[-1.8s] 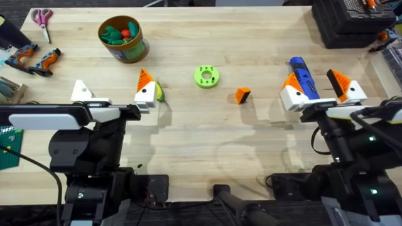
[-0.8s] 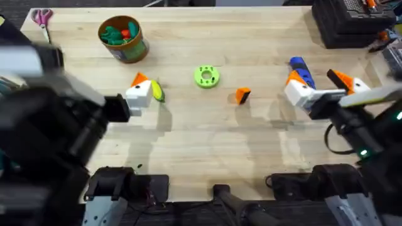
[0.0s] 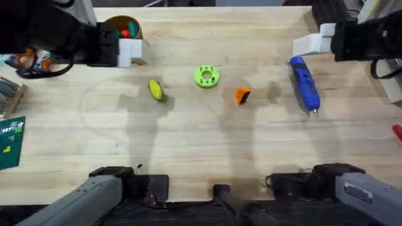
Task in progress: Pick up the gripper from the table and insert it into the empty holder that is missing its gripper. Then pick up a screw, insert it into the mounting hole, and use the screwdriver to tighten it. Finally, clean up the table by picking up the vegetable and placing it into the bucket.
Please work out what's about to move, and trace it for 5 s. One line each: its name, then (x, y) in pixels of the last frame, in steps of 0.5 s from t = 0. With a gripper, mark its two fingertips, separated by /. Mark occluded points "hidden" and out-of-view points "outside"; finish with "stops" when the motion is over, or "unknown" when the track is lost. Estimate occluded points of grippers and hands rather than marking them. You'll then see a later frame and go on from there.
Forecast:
left gripper: (80, 60)/(139, 64) (104, 87)/(155, 82) (123, 91)/(166, 85) (139, 90)/(165, 87) (138, 89)/(163, 87) (120, 80)/(160, 74) (97, 63)/(153, 53) (81, 56)/(147, 43) (87, 47)/(157, 41) (108, 70)/(168, 68) (119, 76)/(175, 82)

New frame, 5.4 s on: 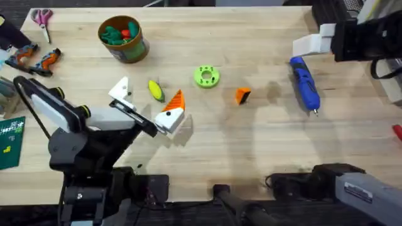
orange gripper fingertip with black pad: (242, 95) (242, 95) (242, 95) (242, 95) (242, 95) (242, 96) (240, 97) (220, 89) (182, 79) (175, 92) (166, 96)
left gripper: (126, 77)/(181, 89) (129, 77)/(183, 91) (129, 77)/(183, 92) (130, 77)/(184, 93) (131, 77)/(185, 94) (131, 77)/(185, 94) (131, 77)/(185, 94) (135, 78)/(188, 98) (147, 81)/(196, 109) (150, 82)/(198, 113) (151, 83)/(199, 114)
right gripper: (299, 54)/(332, 53) (299, 54)/(332, 53) (299, 54)/(331, 53) (277, 66)/(308, 64) (246, 85)/(274, 81) (230, 100)/(250, 94) (235, 101)/(242, 97) (217, 90)/(225, 89) (181, 76)/(189, 81) (175, 87)/(184, 94) (169, 90)/(177, 97)

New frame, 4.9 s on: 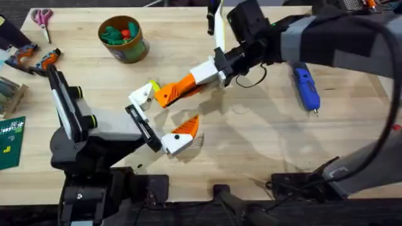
orange gripper fingertip with black pad: (167, 95) (161, 98) (159, 99) (156, 98) (154, 96) (154, 95) (154, 95) (155, 95) (155, 95) (156, 93) (155, 91)
left gripper: (151, 83)/(199, 114) (151, 83)/(199, 115) (150, 83)/(197, 113) (147, 82)/(195, 110) (147, 82)/(195, 110) (148, 82)/(196, 111) (150, 83)/(196, 113) (150, 84)/(197, 114) (156, 84)/(198, 114) (172, 86)/(197, 111) (171, 85)/(196, 109)
right gripper: (170, 89)/(178, 96) (164, 93)/(173, 100) (161, 93)/(170, 100) (158, 92)/(167, 99) (155, 91)/(164, 99) (153, 90)/(162, 98) (152, 90)/(161, 98) (152, 90)/(161, 98) (152, 88)/(162, 97) (158, 78)/(171, 91) (183, 55)/(193, 67)

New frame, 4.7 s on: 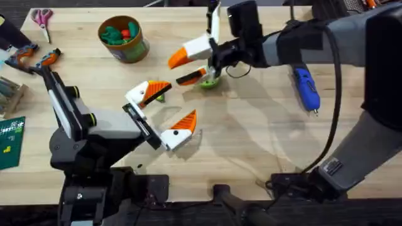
right gripper: (170, 68)/(177, 82) (192, 46)/(203, 57) (208, 71)/(226, 74) (214, 84)/(235, 84) (207, 87)/(227, 85) (204, 87)/(221, 84) (206, 86)/(220, 82) (208, 85)/(220, 81) (208, 84)/(219, 80) (211, 81)/(216, 79) (211, 78)/(215, 77)

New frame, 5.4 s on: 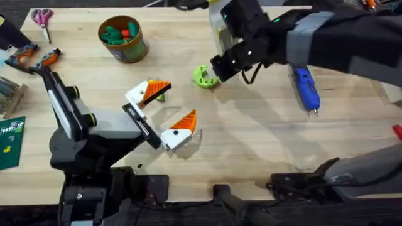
right gripper: (211, 77)/(214, 75) (210, 64)/(213, 63) (155, 94)/(159, 93) (130, 97)/(134, 96) (131, 95)/(135, 94) (134, 92)/(138, 91) (136, 90)/(140, 89) (139, 92)/(143, 91) (139, 92)/(143, 91) (139, 93)/(143, 91) (131, 100)/(148, 89)

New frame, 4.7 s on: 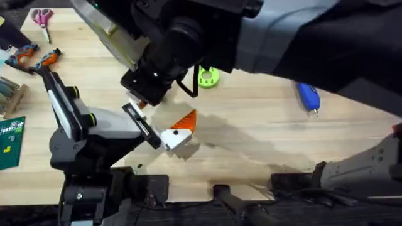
orange gripper fingertip with black pad: (155, 91) (155, 91) (155, 91) (161, 98) stops
small black screw: hidden hidden (141, 92) (148, 99) stops
left gripper: (171, 85)/(196, 109) (171, 85)/(196, 109) (171, 85)/(195, 108) (177, 91)/(189, 102) (180, 94)/(183, 97) (178, 91)/(179, 93) stops
right gripper: (139, 93)/(144, 90) (125, 105)/(151, 89) (126, 83)/(158, 62) (128, 84)/(160, 63) (144, 77)/(177, 56) (184, 57)/(219, 37) (208, 47)/(244, 32) (216, 49)/(252, 34) (248, 55)/(285, 45) (278, 65)/(312, 59) (299, 74)/(329, 70)

